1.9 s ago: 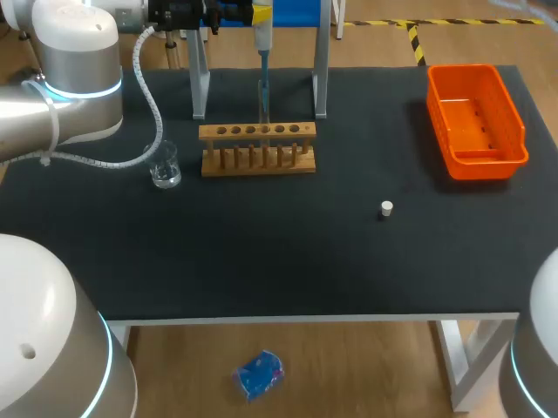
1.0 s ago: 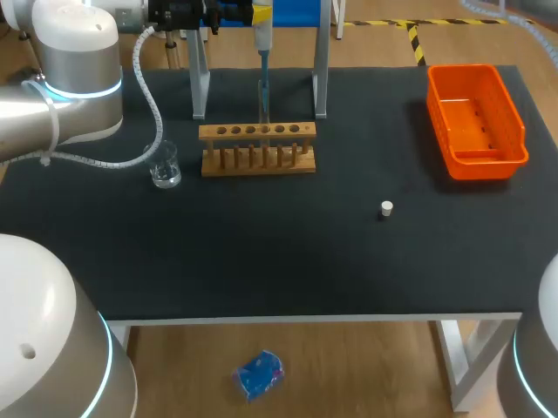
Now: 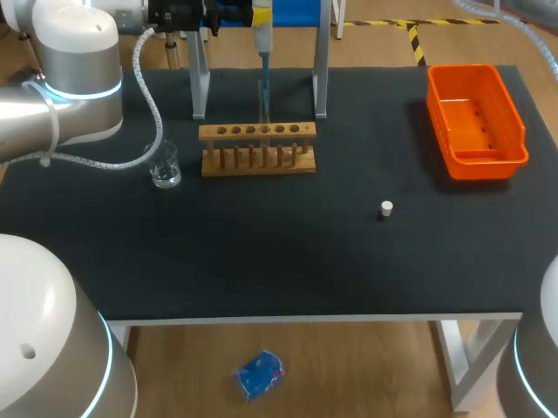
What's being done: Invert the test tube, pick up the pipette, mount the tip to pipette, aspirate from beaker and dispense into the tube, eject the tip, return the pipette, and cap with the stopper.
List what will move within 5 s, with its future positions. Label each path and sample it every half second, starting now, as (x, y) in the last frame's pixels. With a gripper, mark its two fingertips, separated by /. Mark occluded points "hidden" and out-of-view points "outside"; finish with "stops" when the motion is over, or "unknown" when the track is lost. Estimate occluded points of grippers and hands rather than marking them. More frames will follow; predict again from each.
robot's right gripper: outside outside outside outside outside outside outside (320, 35)/(315, 6) (320, 35)/(315, 6) (318, 65)/(313, 34) (310, 94)/(304, 64)

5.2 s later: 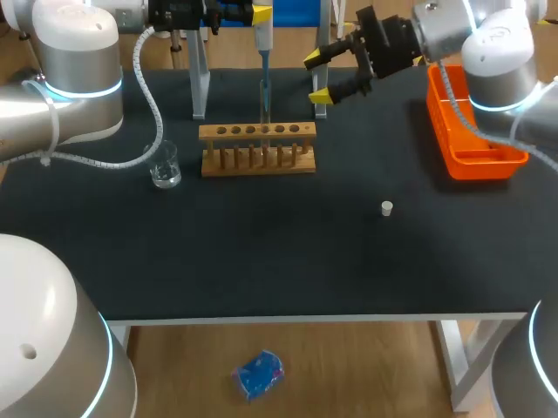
white and blue pipette with tip: (263, 33) (263, 33) (263, 32) (264, 29) (265, 26) (266, 22) (266, 19) (267, 16) (267, 11) (268, 5) (265, 2)
robot's left gripper: (269, 1)/(271, 9) (269, 1)/(271, 9) (269, 1)/(271, 9) outside/(273, 5) outside outside outside outside outside outside outside

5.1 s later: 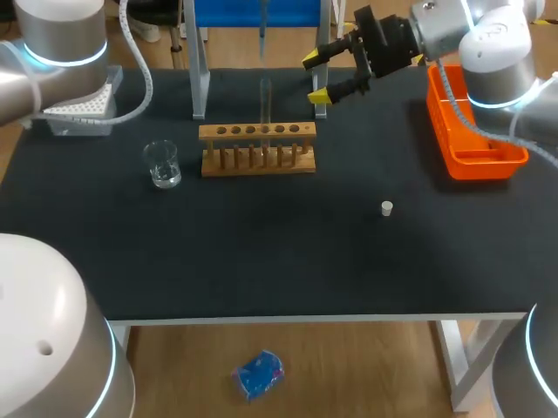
white and blue pipette with tip: (264, 2) (263, 2) (263, 2) (263, 2) (254, 2) (251, 10) (276, 47) (282, 76) (275, 92) stops
robot's left gripper: outside outside outside outside outside outside (286, 21)/(289, 32) (290, 50)/(293, 62) (281, 68)/(282, 79) stops
robot's right gripper: (306, 98)/(300, 68) (306, 98)/(300, 68) (306, 98)/(300, 68) (306, 98)/(300, 68) (306, 98)/(300, 68) (306, 98)/(300, 68) (306, 98)/(300, 68) (306, 98)/(300, 68) (306, 98)/(300, 68) (306, 98)/(300, 68) (337, 110)/(328, 82)

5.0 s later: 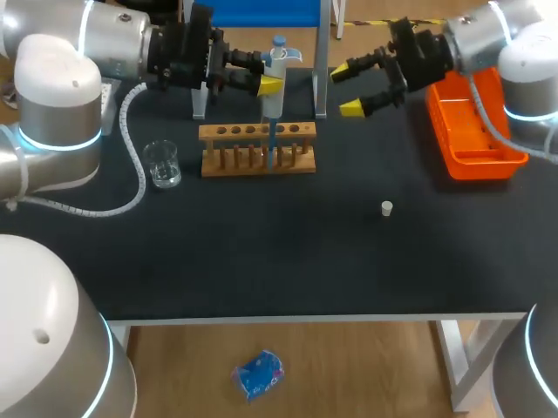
white and blue pipette with tip: (275, 95) (275, 95) (275, 95) (275, 95) (275, 95) (275, 95) (274, 95) (274, 94) (278, 92) (286, 91) (292, 90)
robot's left gripper: (283, 71)/(283, 81) (283, 71)/(283, 81) (283, 71)/(283, 81) (283, 71)/(283, 81) (283, 71)/(283, 81) (283, 71)/(283, 81) (283, 71)/(283, 81) (283, 70)/(283, 80) (284, 58)/(283, 94) stops
robot's right gripper: (337, 110)/(328, 82) (324, 134)/(312, 99) (309, 129)/(300, 96) (282, 119)/(271, 87) (271, 119)/(261, 85) (267, 119)/(258, 85) (261, 113)/(255, 91) (259, 107)/(256, 97) (261, 106)/(259, 96) (273, 103)/(271, 94) (277, 103)/(275, 93)

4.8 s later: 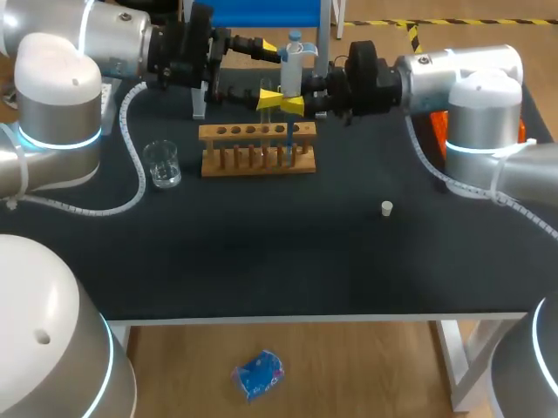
white and blue pipette with tip: (292, 91) (292, 90) (330, 90) (374, 76) (395, 72) (413, 64) (434, 54) (464, 48) (494, 41) (507, 54) (507, 63)
robot's right gripper: (277, 103)/(275, 93) (278, 102)/(275, 92) (314, 100)/(312, 91) (360, 84)/(358, 75) (382, 79)/(381, 70) (383, 77)/(382, 68) (419, 57)/(417, 49) (448, 47)/(446, 39) (483, 43)/(481, 34) (495, 61)/(493, 52) (492, 69)/(490, 61)

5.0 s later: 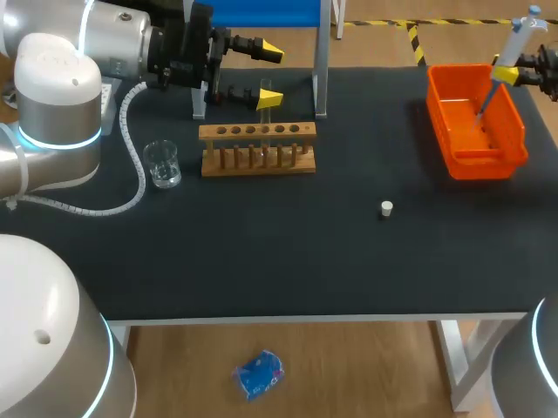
robot's left gripper: (283, 58)/(283, 94) (284, 54)/(284, 91) (321, 28)/(325, 57) (365, 6)/(368, 34) outside/(390, 21) outside/(390, 21) outside/(423, 12) outside/(462, 6) outside/(483, 7) outside/(483, 4) outside

